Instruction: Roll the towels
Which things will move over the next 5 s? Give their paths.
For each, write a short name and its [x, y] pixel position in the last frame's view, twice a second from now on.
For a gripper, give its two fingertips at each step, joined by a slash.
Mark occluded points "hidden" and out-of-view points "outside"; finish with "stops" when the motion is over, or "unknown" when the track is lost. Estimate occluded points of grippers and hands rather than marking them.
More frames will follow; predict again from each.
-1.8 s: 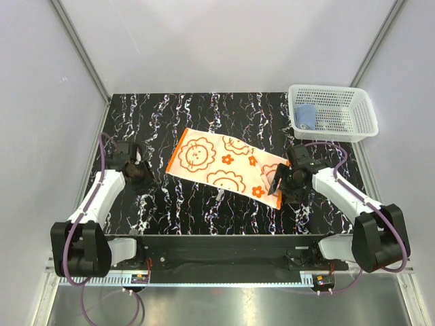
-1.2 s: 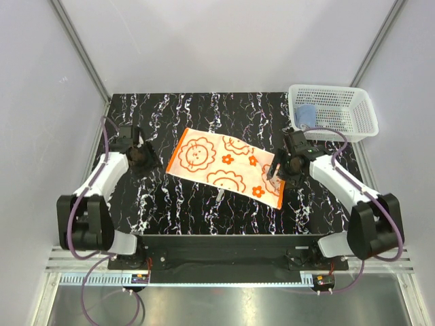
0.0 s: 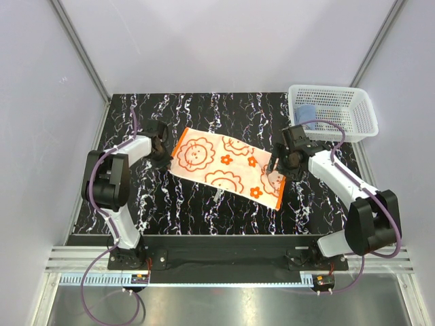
orange and white patterned towel: [226, 165] [222, 171] [218, 175] [217, 174] [218, 174] [219, 173] [219, 173] [219, 173] [219, 173] [220, 178] [220, 180]
robot's left gripper: [168, 169]/[168, 169] [161, 184]/[161, 184] [156, 195]/[156, 195] [156, 196]/[156, 196] [156, 196]/[156, 196] [158, 194]/[158, 194] [161, 190]/[161, 190] [161, 189]/[161, 189] [161, 189]/[161, 189] [159, 193]/[159, 193] [158, 193]/[158, 193]
robot's right gripper: [268, 173]/[285, 179] [265, 174]/[281, 179] [261, 166]/[275, 170] [259, 158]/[271, 162] [262, 156]/[275, 161] [273, 159]/[286, 165] [277, 191]/[288, 197] [276, 194]/[282, 198] [277, 195]/[277, 195] [282, 194]/[282, 194] [283, 201]/[283, 201]

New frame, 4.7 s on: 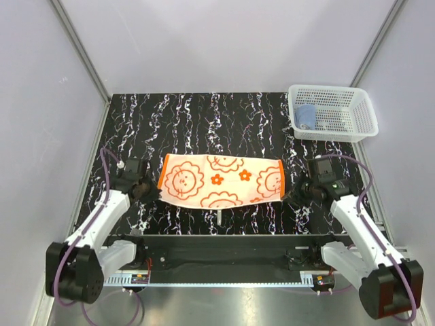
orange and white patterned towel: [220, 181] [220, 179] [223, 175] [222, 172] [222, 171] [221, 170] [217, 170] stops
robot's left gripper: [159, 196]/[159, 196] [158, 181]/[158, 181] [163, 167]/[163, 167] [164, 159]/[164, 159] [164, 158]/[164, 158] [165, 158]/[166, 158] [143, 158]/[162, 149] [144, 158]/[164, 150] [166, 168]/[184, 163] [160, 164]/[176, 157] [160, 159]/[179, 152]
robot's right gripper: [283, 199]/[283, 199] [282, 189]/[282, 189] [282, 171]/[282, 171] [283, 165]/[283, 165] [284, 164]/[284, 164] [282, 165]/[282, 165] [280, 153]/[294, 161] [269, 150]/[275, 153] [260, 166]/[263, 168] [264, 164]/[268, 166] [268, 156]/[275, 159]

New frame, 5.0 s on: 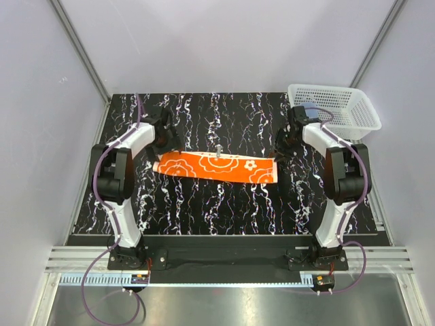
white plastic basket: [333, 111] [328, 137] [325, 145] [323, 148] [331, 130] [324, 113] [324, 111] stops
rolled blue towel: [308, 114] [305, 133] [303, 140] [300, 143] [309, 126] [306, 109] stops
robot's left gripper: [160, 160]/[179, 153] [160, 160]/[181, 153] [160, 166]/[180, 159] [163, 167]/[184, 160] [167, 169]/[187, 164] [168, 170]/[189, 164] [169, 170]/[189, 164] [163, 177]/[182, 168] [160, 175]/[178, 165] [158, 176]/[175, 165] [155, 177]/[172, 166]
robot's right gripper: [268, 157]/[274, 160] [254, 169]/[259, 171] [262, 176]/[267, 179] [297, 183]/[304, 188] [320, 161]/[328, 164] [349, 144]/[357, 148] [347, 138]/[354, 143] [268, 157]/[269, 158] [254, 172]/[254, 172] [266, 181]/[266, 181] [269, 181]/[269, 181]

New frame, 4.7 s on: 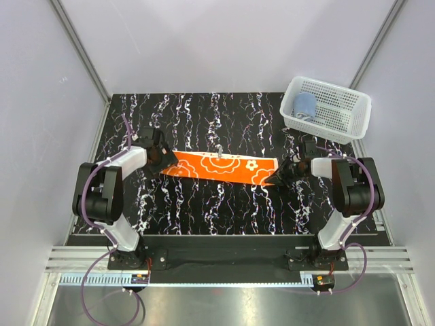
orange and white patterned towel: [217, 168] [219, 168] [221, 168] [218, 170] [215, 171] [213, 171] [213, 171] [218, 172] [225, 174] [227, 174] [220, 172]
robot's left gripper: [158, 176]/[175, 165] [157, 166]/[172, 156] [166, 171]/[174, 166] [162, 173]/[170, 168] [155, 180]/[169, 169] [148, 166]/[167, 154] [134, 173]/[156, 164] stops
robot's right gripper: [266, 181]/[266, 181] [270, 181]/[270, 181] [270, 181]/[270, 181] [271, 181]/[272, 181] [276, 167]/[284, 174] [278, 181]/[286, 188] [272, 180]/[278, 185] [273, 182]/[275, 183] [294, 175]/[294, 175] [265, 154]/[265, 154] [223, 150]/[223, 150]

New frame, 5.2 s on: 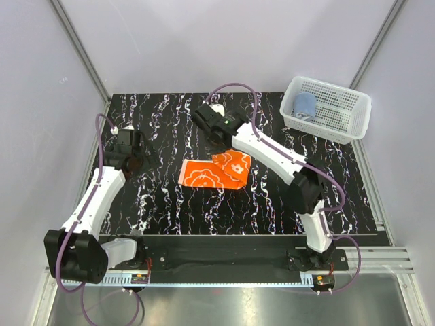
orange and white patterned towel: [217, 171] [212, 174] [209, 175] [206, 175] [206, 175] [206, 175] [206, 175] [207, 173] [208, 173] [205, 173] [198, 175]
robot's left gripper: [135, 174]/[157, 165] [134, 174]/[156, 164] [134, 174]/[156, 165] [135, 174]/[157, 165] [136, 174]/[158, 165] [164, 179]/[184, 175] [176, 175]/[195, 172] [180, 175]/[195, 172] [190, 175]/[195, 175] [183, 167]/[183, 167] [172, 180]/[173, 180]
robot's right gripper: [215, 153]/[215, 153] [203, 162]/[203, 162] [195, 170]/[195, 170] [184, 174]/[191, 173] [174, 179]/[190, 175] [213, 183]/[233, 181] [232, 190]/[251, 190] [238, 189]/[249, 189] [237, 186]/[244, 186] [241, 185]/[248, 185] [238, 180]/[241, 181]

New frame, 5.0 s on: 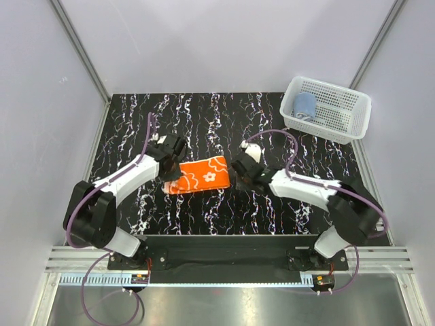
robot's left gripper: [173, 179]/[174, 178] [169, 185]/[170, 185] [165, 187]/[167, 186] [167, 180]/[169, 179] [154, 169]/[172, 164] [167, 187]/[184, 184] [173, 183]/[189, 179] [159, 179]/[178, 174] [157, 170]/[179, 164] [160, 163]/[184, 162] [174, 170]/[197, 175]
robot's right gripper: [239, 182]/[243, 182] [210, 177]/[210, 177] [222, 186]/[222, 186] [229, 195]/[229, 195] [227, 162]/[227, 162] [231, 176]/[231, 176] [242, 184]/[242, 184] [246, 185]/[246, 185] [253, 182]/[253, 182] [237, 187]/[246, 191] [223, 185]/[231, 189]

